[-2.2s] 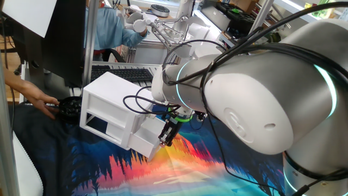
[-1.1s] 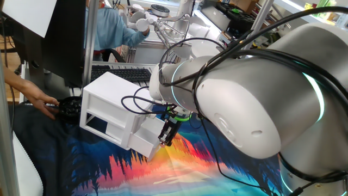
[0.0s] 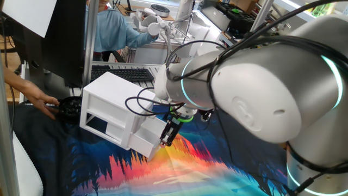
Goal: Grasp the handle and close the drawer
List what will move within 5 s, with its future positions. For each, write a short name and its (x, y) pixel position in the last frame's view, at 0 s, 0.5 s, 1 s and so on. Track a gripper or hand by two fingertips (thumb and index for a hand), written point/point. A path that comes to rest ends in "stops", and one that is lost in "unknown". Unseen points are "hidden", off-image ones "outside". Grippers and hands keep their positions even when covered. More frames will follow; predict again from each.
white plastic drawer with black knob: (136, 131) (136, 131) (136, 131) (135, 130) (133, 129) (130, 128) (129, 128) (128, 127) (126, 126) stops
gripper: (163, 146)/(163, 146) (163, 145)/(163, 145) (163, 145)/(163, 145) (161, 145)/(161, 145) (156, 145)/(156, 145) (154, 144)/(154, 144) (153, 144)/(153, 144) (151, 144)/(151, 144) (150, 143)/(150, 143) stops

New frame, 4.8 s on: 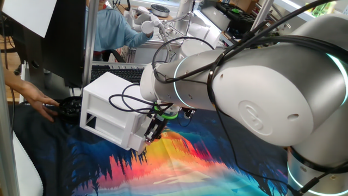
white plastic drawer with black knob: (125, 126) (124, 125) (122, 124) (121, 124) (120, 123) (119, 122) (119, 122) (117, 122) (116, 121) stops
gripper: (148, 142)/(148, 142) (147, 141)/(147, 141) (146, 141)/(146, 141) (144, 141)/(144, 141) (143, 141)/(143, 141) (142, 140)/(142, 140) (142, 139)/(142, 139) (140, 139)/(140, 139) (139, 139)/(139, 139) stops

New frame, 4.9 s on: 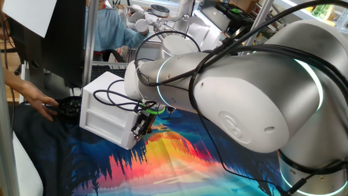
human hand on the left: (58, 104)/(53, 121) (58, 104)/(52, 121) (58, 104)/(52, 121) (58, 104)/(53, 121) (57, 101)/(53, 121) (56, 100)/(54, 121) (56, 100)/(54, 120) (56, 100)/(55, 120) (57, 97)/(56, 116) outside outside
gripper: (137, 138)/(137, 138) (136, 138)/(136, 138) (136, 138)/(136, 138) (136, 138)/(136, 138) (136, 138)/(136, 138) (135, 138)/(135, 138) (136, 138)/(136, 138) (139, 136)/(139, 136) (141, 137)/(141, 137) (147, 141)/(147, 141) (151, 141)/(151, 141)

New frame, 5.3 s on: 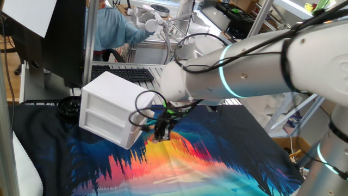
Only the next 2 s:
human hand on the right: (150, 26)/(154, 24) (144, 20)/(149, 16) (138, 14)/(143, 9) (136, 12)/(141, 6) (136, 12)/(141, 6)
gripper: (155, 142)/(155, 142) (160, 144)/(160, 144) (165, 144)/(165, 144) (169, 144)/(169, 144) (171, 144)/(171, 144)

